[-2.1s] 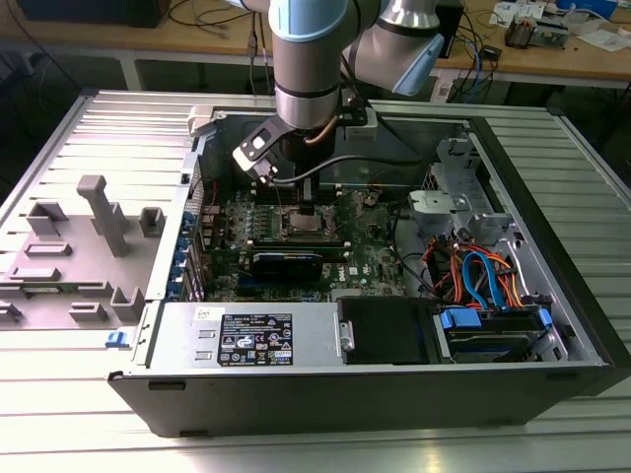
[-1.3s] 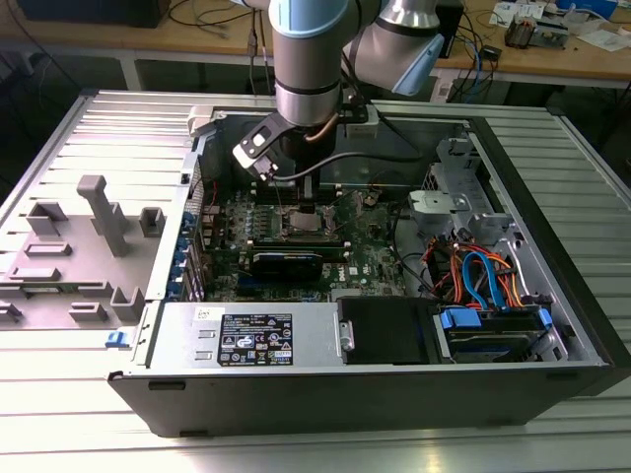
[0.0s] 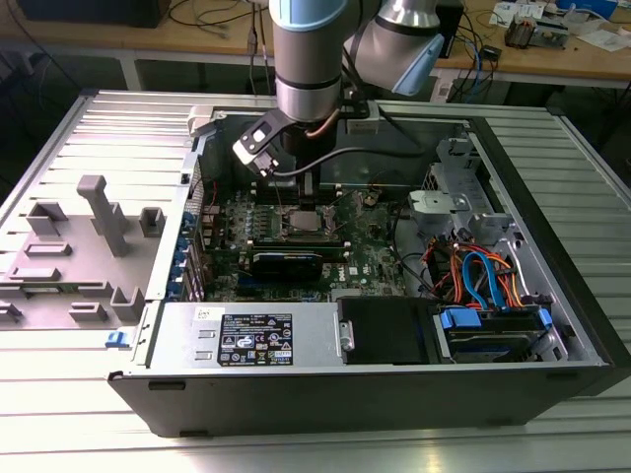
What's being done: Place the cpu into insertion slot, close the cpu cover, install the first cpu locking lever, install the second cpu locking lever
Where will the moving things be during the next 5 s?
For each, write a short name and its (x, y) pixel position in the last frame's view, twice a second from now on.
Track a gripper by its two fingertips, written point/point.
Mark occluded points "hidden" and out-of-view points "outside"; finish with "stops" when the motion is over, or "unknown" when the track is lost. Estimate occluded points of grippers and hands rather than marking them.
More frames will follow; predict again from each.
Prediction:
gripper: (308, 209)/(308, 209) (308, 206)/(308, 206) (308, 204)/(308, 204) (308, 202)/(308, 202) (309, 201)/(309, 201) (309, 201)/(309, 201) (314, 202)/(314, 201) (318, 195)/(318, 195) stops

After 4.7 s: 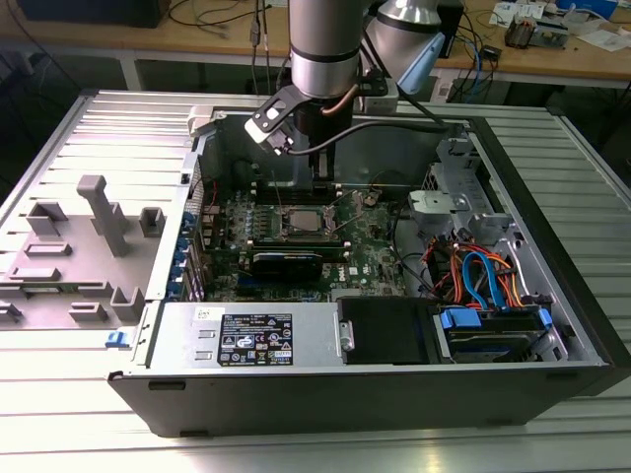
gripper: (320, 195)/(320, 195) (320, 193)/(320, 193) (322, 193)/(322, 193) (327, 193)/(327, 193) (330, 193)/(330, 193) (332, 193)/(332, 193) (332, 193)/(332, 193) (333, 193)/(333, 193) (333, 193)/(333, 193) stops

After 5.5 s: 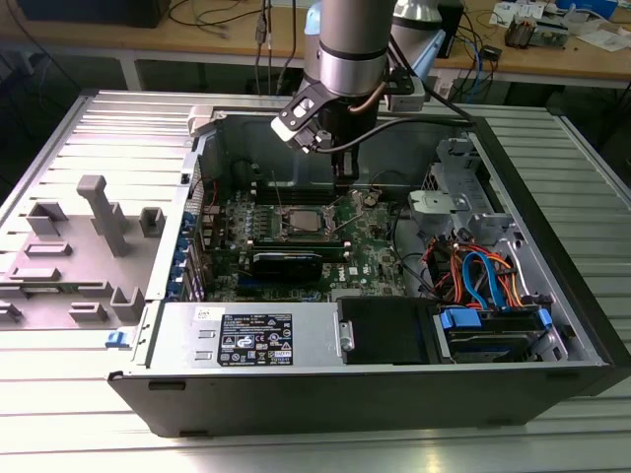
gripper: (340, 194)/(340, 193) (341, 194)/(341, 193) (342, 194)/(342, 193) (342, 194)/(342, 193) (343, 194)/(343, 193) (349, 194)/(349, 193) (359, 194)/(359, 194) (365, 194)/(365, 194) (365, 194)/(365, 194) (370, 195)/(370, 194) (373, 197)/(373, 197)

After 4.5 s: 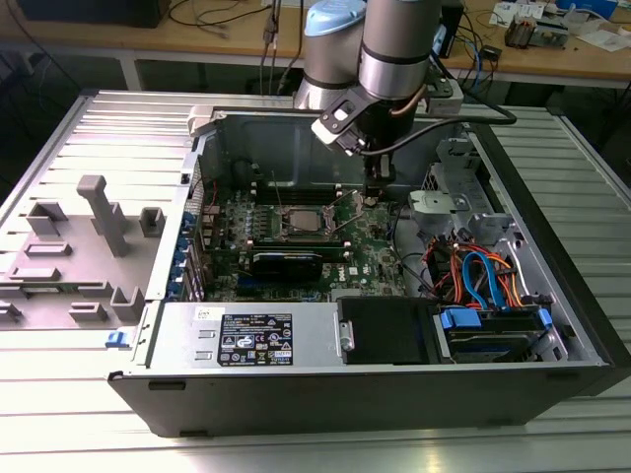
gripper: (370, 195)/(370, 194) (373, 197)/(373, 197) (372, 203)/(372, 203) (370, 204)/(370, 203) (368, 203)/(368, 203) (364, 202)/(364, 202) (361, 202)/(360, 202) (357, 202)/(357, 202) (352, 202)/(352, 202) stops

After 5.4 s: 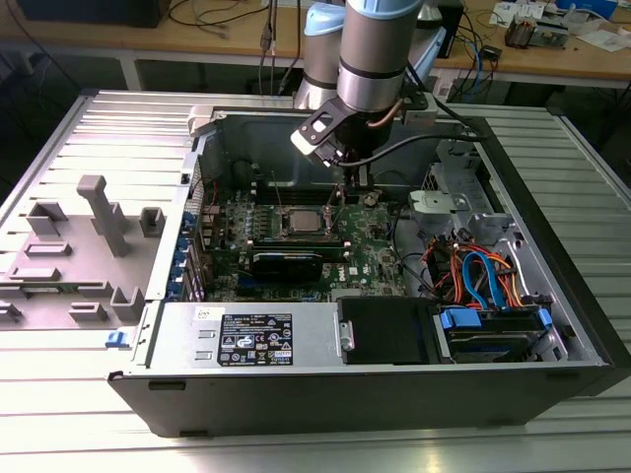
metal cpu cover frame: (335, 206) (334, 206) (333, 205) (332, 205) (331, 205) (331, 205) (328, 206) (322, 210) (317, 214) (311, 218) (306, 222)
gripper: (350, 202)/(350, 202) (349, 202)/(349, 202) (346, 202)/(346, 202) (345, 202)/(345, 202) (344, 202)/(344, 202) (344, 202)/(344, 202) (343, 202)/(343, 202) (334, 204)/(334, 203) (330, 206)/(330, 205) (327, 207)/(327, 207) (322, 210)/(322, 210)

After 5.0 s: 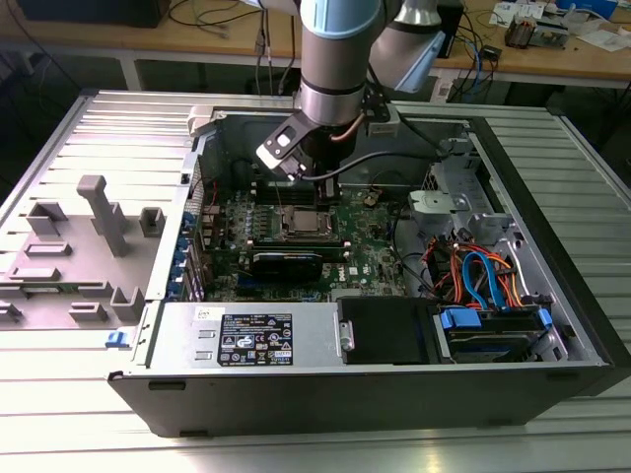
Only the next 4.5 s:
gripper: (322, 210)/(322, 210) (319, 211)/(319, 210) (319, 211)/(319, 210) (318, 211)/(318, 211) (305, 213)/(304, 212) (296, 215)/(296, 215) stops

